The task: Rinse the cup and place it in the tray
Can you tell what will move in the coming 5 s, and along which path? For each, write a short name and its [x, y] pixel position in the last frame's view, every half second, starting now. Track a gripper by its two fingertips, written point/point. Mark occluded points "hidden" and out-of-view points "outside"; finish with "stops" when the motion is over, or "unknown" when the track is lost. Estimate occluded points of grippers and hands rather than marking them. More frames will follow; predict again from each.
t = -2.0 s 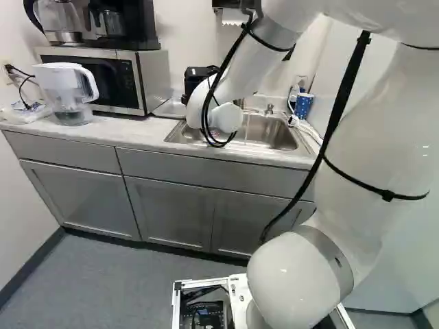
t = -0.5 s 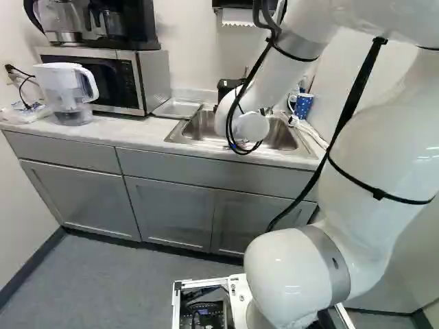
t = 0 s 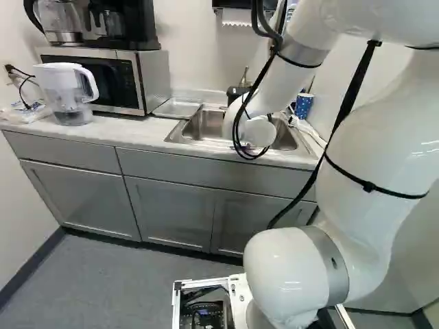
robot gripper: [227, 113]/[244, 114] [234, 116]/[250, 117] [239, 116]/[256, 117] stops

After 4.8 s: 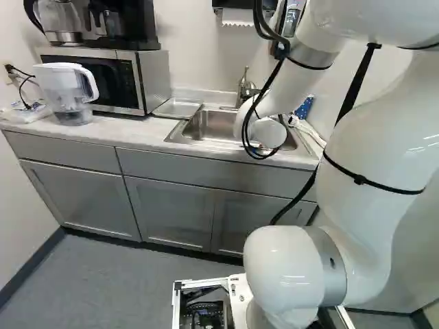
robot gripper: [239, 116]/[256, 117] [239, 116]/[256, 117] [239, 116]/[256, 117] [239, 116]/[256, 117] [237, 116]/[253, 117] [230, 115]/[246, 116] [221, 110]/[237, 111] [213, 104]/[230, 105] [206, 101]/[223, 102] [204, 99]/[220, 103] [204, 96]/[218, 104]

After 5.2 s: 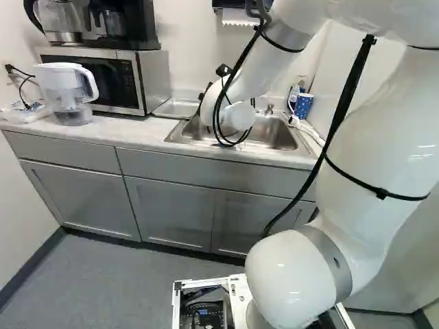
robot gripper: [204, 95]/[217, 105] [206, 94]/[216, 106] [207, 93]/[215, 106] [209, 92]/[213, 107] [211, 92]/[211, 107] [213, 93]/[209, 108] [214, 94]/[206, 108] [214, 94]/[206, 108] [213, 93]/[208, 108] [211, 92]/[210, 108] [210, 92]/[212, 107]

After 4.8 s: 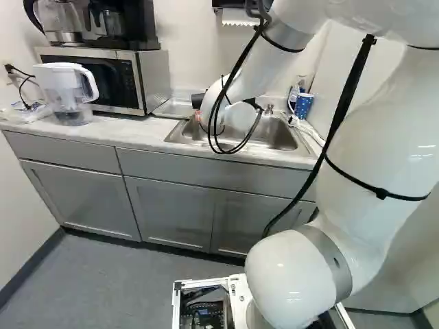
robot gripper: [211, 92]/[211, 108] [209, 92]/[213, 107] [207, 93]/[215, 106] [205, 94]/[216, 106] [205, 96]/[218, 105] [204, 98]/[219, 103] [203, 99]/[219, 102] [200, 99]/[216, 100] [191, 97]/[207, 98] [182, 96]/[198, 98] [176, 97]/[192, 98]

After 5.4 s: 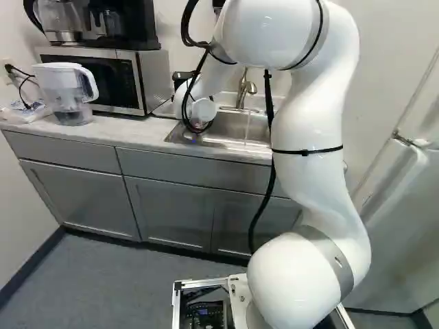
robot gripper: [174, 99]/[190, 100] [174, 99]/[190, 100] [172, 99]/[193, 100] [169, 97]/[196, 98] [169, 92]/[196, 93] [169, 87]/[196, 88] [168, 82]/[196, 84] [170, 78]/[197, 79] [174, 73]/[202, 74] [181, 66]/[209, 68] [190, 60]/[218, 62]

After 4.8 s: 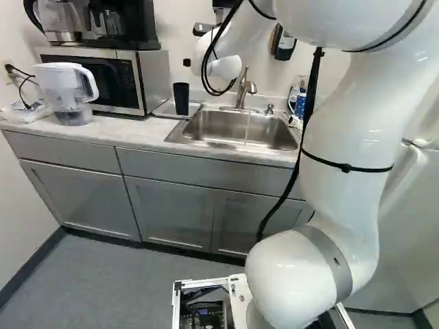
robot gripper: [187, 62]/[214, 64] [196, 58]/[224, 60] [206, 53]/[233, 56] [215, 52]/[243, 54] [218, 53]/[245, 55] [220, 55]/[247, 57] [219, 59]/[246, 61] [219, 62]/[246, 64] [219, 65]/[246, 67] [221, 66]/[248, 68] [226, 64]/[253, 66]

